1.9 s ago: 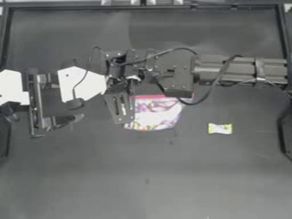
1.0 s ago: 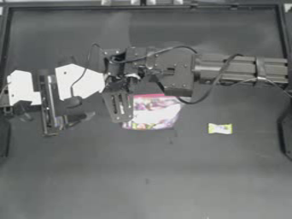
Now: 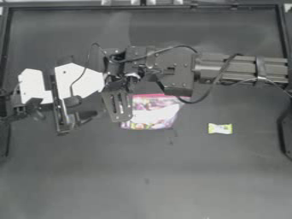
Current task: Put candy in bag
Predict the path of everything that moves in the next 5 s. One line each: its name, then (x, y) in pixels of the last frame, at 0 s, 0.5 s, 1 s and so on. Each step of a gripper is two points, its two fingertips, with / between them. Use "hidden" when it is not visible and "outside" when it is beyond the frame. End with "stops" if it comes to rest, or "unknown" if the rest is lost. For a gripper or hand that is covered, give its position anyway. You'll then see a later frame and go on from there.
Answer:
left gripper: (100, 79)/(105, 111) (103, 82)/(107, 111) (104, 85)/(107, 108) (104, 86)/(107, 108) (105, 88)/(108, 105) (107, 90)/(108, 103) (107, 91)/(108, 101) (107, 95)/(108, 97) (107, 95)/(108, 98) (107, 98)/(107, 100) (106, 101)/(107, 103)

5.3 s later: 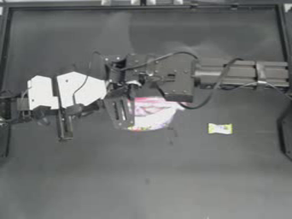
right gripper: (110, 101)/(110, 104) (115, 102)/(115, 105) (120, 103)/(120, 106) (127, 103)/(127, 105) (136, 102)/(136, 104) (145, 100)/(145, 103) (154, 99)/(154, 102) (163, 98)/(163, 100) (172, 97)/(172, 100) (175, 97)/(175, 100) (179, 98)/(179, 100)

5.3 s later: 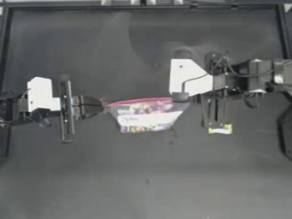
ziploc bag with pink zipper: (147, 114) (148, 119) (148, 125) (149, 128) (149, 129) stops
left gripper: (108, 106)/(108, 108) (107, 110)/(107, 112) (107, 116)/(107, 118) (109, 118)/(109, 121) (112, 121)/(112, 124) (115, 124)/(115, 127) (117, 127)/(117, 129) (121, 129)/(121, 132) (126, 131)/(126, 133) (129, 132)/(129, 134) (130, 132)/(130, 135)
right gripper: (181, 98)/(181, 101) (183, 104)/(183, 106) (183, 111)/(183, 114) (183, 115)/(183, 117) (183, 116)/(183, 119) (181, 117)/(181, 119) (178, 119)/(178, 122) (176, 121)/(176, 124) (174, 123)/(174, 126) stops

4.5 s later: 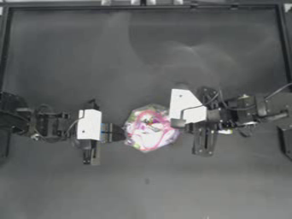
right gripper: (173, 124)/(173, 127) (173, 125)/(173, 127) (174, 124)/(173, 129) (178, 117)/(176, 137) (188, 115)/(184, 137) (198, 114)/(194, 136) (208, 114)/(202, 135) (212, 116)/(206, 137) (213, 117)/(207, 137) (214, 122)/(212, 129) (211, 121)/(210, 126)

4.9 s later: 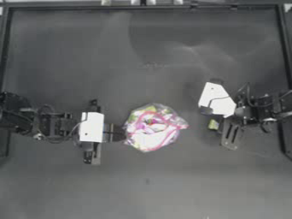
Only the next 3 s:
green and white wrapped candy: (219, 126) (209, 119) (192, 115) (165, 124) (154, 130) (152, 129) (152, 127)
right gripper: (214, 123)/(212, 128) (204, 116)/(203, 120) (189, 113)/(188, 117) (162, 121)/(161, 126) (151, 127)/(151, 132) (149, 124)/(148, 131) (149, 117)/(147, 135)

